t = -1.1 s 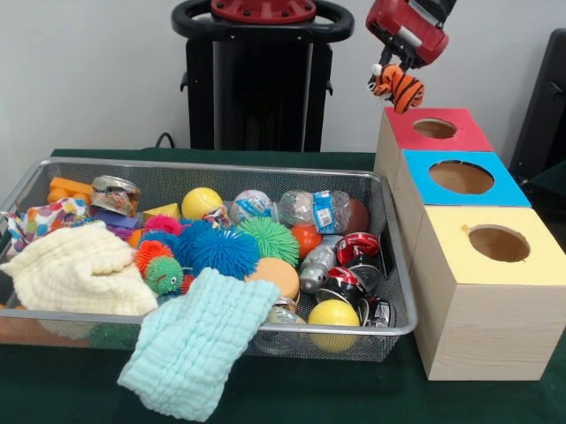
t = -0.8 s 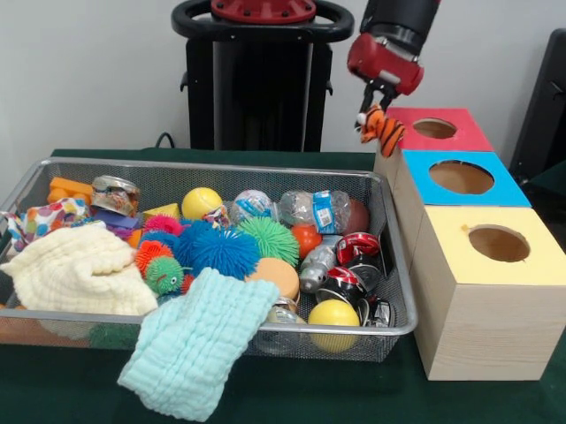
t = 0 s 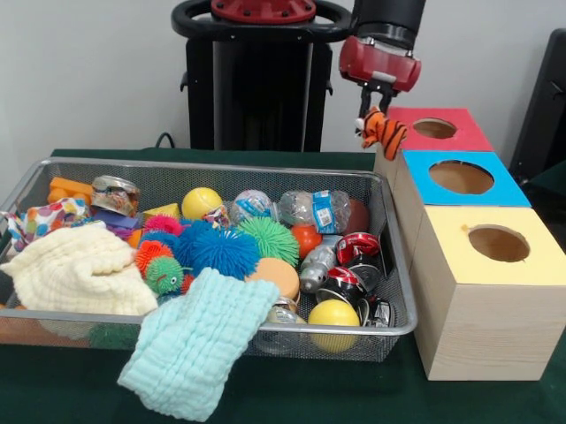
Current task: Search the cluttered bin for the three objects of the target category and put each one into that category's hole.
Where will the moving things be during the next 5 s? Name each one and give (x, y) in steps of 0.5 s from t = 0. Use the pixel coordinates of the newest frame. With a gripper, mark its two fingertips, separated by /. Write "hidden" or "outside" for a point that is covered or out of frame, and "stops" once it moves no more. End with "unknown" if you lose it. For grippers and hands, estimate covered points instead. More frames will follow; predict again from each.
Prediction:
orange striped plush tiger: (383, 132) (428, 112) (457, 103) (468, 107) (459, 115) (450, 120) (449, 121) (443, 112) (433, 97) (425, 90) (427, 89)
gripper: (367, 133)/(365, 133) (410, 116)/(409, 116) (436, 109)/(434, 109) (449, 114)/(447, 114) (438, 123)/(436, 123) (428, 126)/(427, 125) (431, 126)/(430, 126) (429, 120)/(427, 120) (415, 101)/(413, 100) (408, 94)/(406, 94) (411, 94)/(410, 94)

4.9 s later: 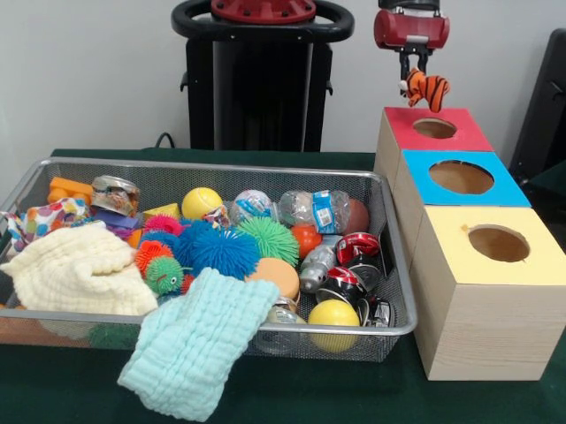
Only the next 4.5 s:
orange striped plush tiger: (425, 89) (432, 89) (428, 92) (418, 99) (417, 97) (416, 100) (420, 99) (433, 104) (437, 120) (438, 123)
gripper: (410, 94)/(409, 94) (415, 93)/(414, 93) (412, 96)/(411, 96) (401, 105)/(400, 105) (395, 122)/(395, 122) (392, 133)/(392, 133) (397, 124)/(397, 124) (406, 99)/(406, 99) (429, 96)/(429, 96) (429, 110)/(429, 110)

